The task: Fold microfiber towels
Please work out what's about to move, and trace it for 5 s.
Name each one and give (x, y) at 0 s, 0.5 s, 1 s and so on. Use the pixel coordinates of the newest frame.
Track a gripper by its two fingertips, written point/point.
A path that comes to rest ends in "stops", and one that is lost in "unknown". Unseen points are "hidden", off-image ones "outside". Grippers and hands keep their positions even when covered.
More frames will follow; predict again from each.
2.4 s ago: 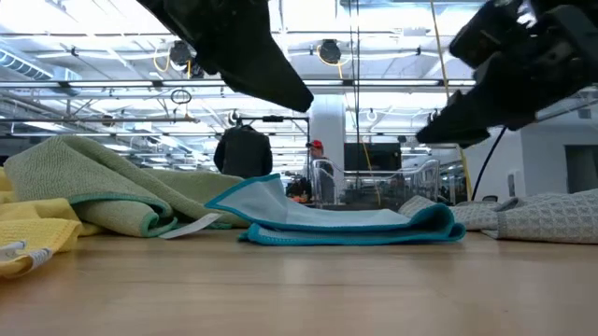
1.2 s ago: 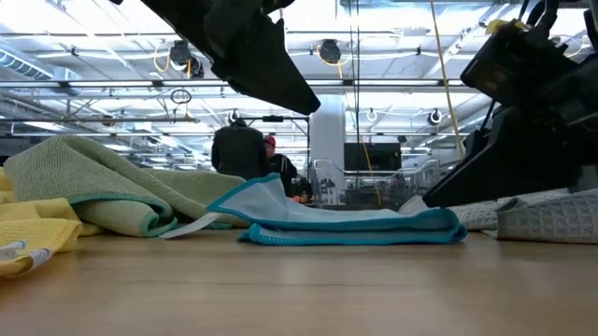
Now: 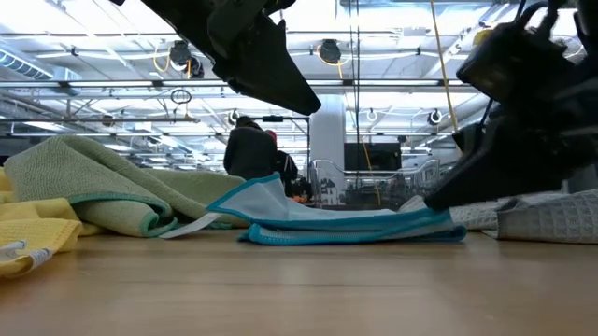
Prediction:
light blue towel with teal trim: (336, 219) (336, 219) (336, 219) (343, 213) (351, 206) (355, 208) (357, 212) (359, 212) (352, 206) (349, 200) (348, 200)
robot's left gripper: (314, 110)/(320, 106) (312, 110)/(316, 105) (305, 100)/(308, 93) (289, 124)/(292, 119) (270, 132)/(275, 133) (277, 191)/(278, 202) (260, 173)/(258, 173) (247, 223)/(234, 246) (247, 200)/(246, 201) (273, 112)/(273, 112) (275, 191)/(275, 191)
robot's right gripper: (433, 200)/(432, 200) (452, 140)/(450, 141) (474, 223)/(448, 210) (444, 212)/(442, 211) (425, 164)/(424, 164) (434, 177)/(433, 177) (448, 181)/(448, 181) (451, 177)/(450, 177) (434, 173)/(434, 173) (402, 162)/(401, 162) (376, 155)/(375, 155)

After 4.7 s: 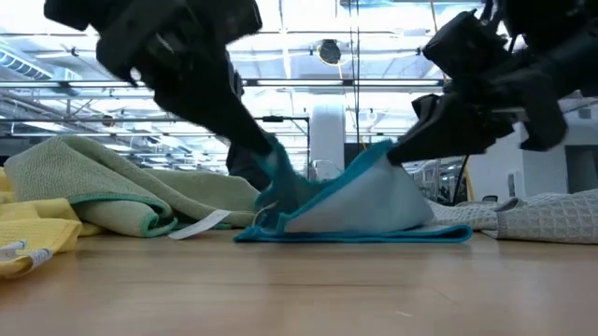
light blue towel with teal trim: (349, 200) (348, 200) (347, 198) (346, 196) (341, 194) (331, 162) (331, 182) (334, 187) (341, 191) (343, 193) (346, 209)
robot's left gripper: (271, 152)/(271, 152) (280, 186)/(280, 185) (290, 168)/(303, 148) (297, 190)/(325, 170) (271, 187)/(272, 186) (282, 80)/(282, 80) (284, 138)/(284, 138) (289, 129)/(289, 129) (306, 144)/(306, 144) (301, 155)/(301, 154) (304, 146)/(300, 133)
robot's right gripper: (390, 157)/(389, 157) (373, 156)/(373, 156) (368, 155)/(368, 155) (363, 145)/(363, 145) (363, 144)/(363, 144) (354, 89)/(354, 89) (370, 131)/(370, 132) (372, 144)/(372, 144) (390, 161)/(389, 161) (396, 156)/(396, 156) (402, 153)/(395, 158)

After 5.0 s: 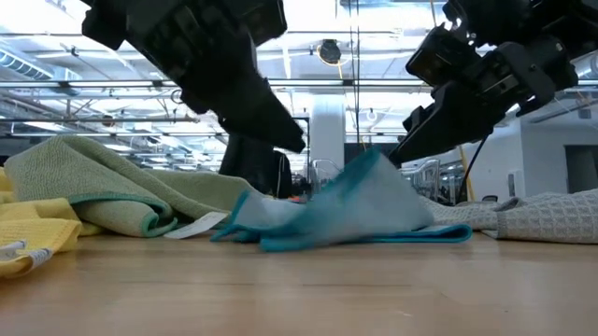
light blue towel with teal trim: (346, 209) (348, 225) (346, 227) (341, 218) (337, 209) (339, 211) (346, 223) (346, 225) (347, 226) (351, 228) (355, 229)
robot's left gripper: (304, 146)/(300, 133) (305, 153)/(308, 145) (216, 200)/(211, 201) (236, 232)/(231, 246) (254, 167)/(254, 167) (278, 156)/(278, 155) (236, 168)/(216, 158) (290, 154)/(296, 154) (265, 223)/(267, 226) (268, 207)/(269, 209) (274, 205)/(275, 205)
robot's right gripper: (402, 153)/(395, 158) (388, 121)/(381, 131) (415, 227)/(413, 228) (417, 231)/(415, 231) (413, 231)/(411, 232) (406, 168)/(402, 170) (412, 141)/(406, 146) (347, 165)/(346, 168) (331, 259)/(331, 259) (350, 191)/(347, 193) (371, 167)/(373, 166)

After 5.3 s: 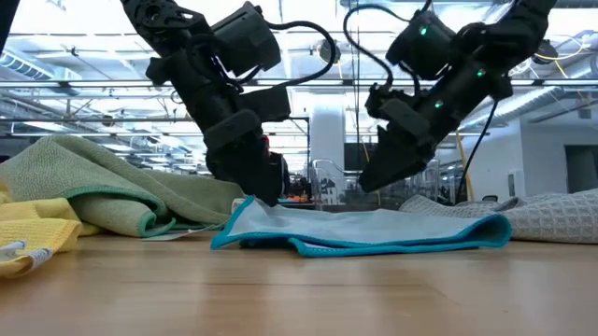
light blue towel with teal trim: (357, 230) (357, 230) (358, 230) (363, 230) (367, 220) (379, 202) (376, 180) (357, 162) (338, 144) (324, 133) (332, 145)
robot's left gripper: (274, 203)/(276, 204) (273, 203)/(276, 203) (288, 188)/(292, 188) (347, 144)/(353, 138) (338, 189)/(341, 188) (319, 209)/(316, 206) (296, 95)/(296, 95) (285, 51)/(285, 51) (278, 84)/(277, 82) (300, 70)/(300, 70) (304, 103)/(303, 102)
robot's right gripper: (362, 182)/(368, 187) (359, 188)/(362, 194) (367, 226)/(367, 227) (371, 192)/(371, 192) (372, 164)/(372, 164) (380, 121)/(380, 121) (370, 53)/(370, 53) (380, 17)/(380, 18) (401, 40)/(400, 40) (353, 38)/(353, 38) (385, 86)/(384, 86)

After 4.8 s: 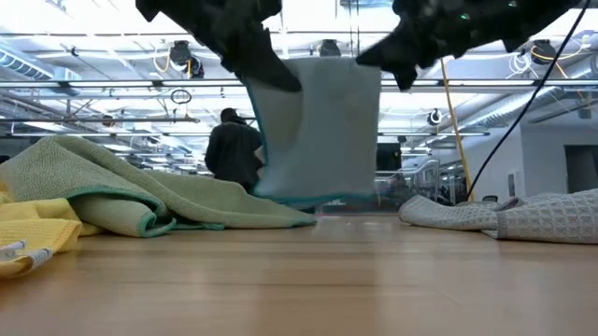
light blue towel with teal trim: (318, 131) (345, 162) (339, 180) (329, 200) (329, 208) (329, 214) (330, 217) (333, 223) (333, 221) (333, 220) (333, 214)
robot's left gripper: (300, 89)/(300, 89) (309, 124)/(309, 123) (290, 164)/(289, 163) (302, 181)/(302, 181) (304, 188)/(305, 189) (333, 121)/(337, 113) (294, 205)/(297, 211) (304, 167)/(307, 168) (270, 189)/(262, 204) (259, 219)/(249, 234) (258, 229)/(257, 230)
robot's right gripper: (358, 62)/(358, 62) (422, 105)/(422, 105) (413, 152)/(413, 153) (400, 186)/(400, 186) (394, 187)/(394, 189) (388, 155)/(387, 161) (373, 218)/(373, 218) (370, 174)/(369, 175) (417, 157)/(408, 161) (413, 150)/(406, 153) (399, 173)/(391, 173)

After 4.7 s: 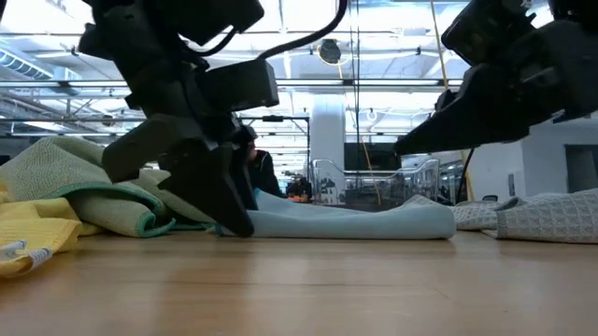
light blue towel with teal trim: (333, 219) (333, 211) (334, 203) (340, 192) (354, 178) (361, 177) (362, 182) (362, 169) (361, 149) (359, 127) (359, 159)
robot's left gripper: (257, 228)/(249, 237) (271, 198)/(269, 198) (268, 172)/(268, 172) (270, 170)/(269, 170) (331, 97)/(340, 88) (328, 137)/(335, 134) (341, 121)/(364, 115) (338, 180)/(353, 181) (323, 97)/(324, 97) (331, 113)/(331, 113) (332, 144)/(333, 145)
robot's right gripper: (405, 147)/(400, 150) (377, 184)/(371, 179) (381, 213)/(377, 200) (385, 200)/(385, 199) (386, 155)/(386, 155) (373, 136)/(373, 136) (367, 144)/(367, 144) (369, 128)/(369, 128) (376, 107)/(376, 107) (381, 112)/(381, 112) (383, 144)/(383, 143)

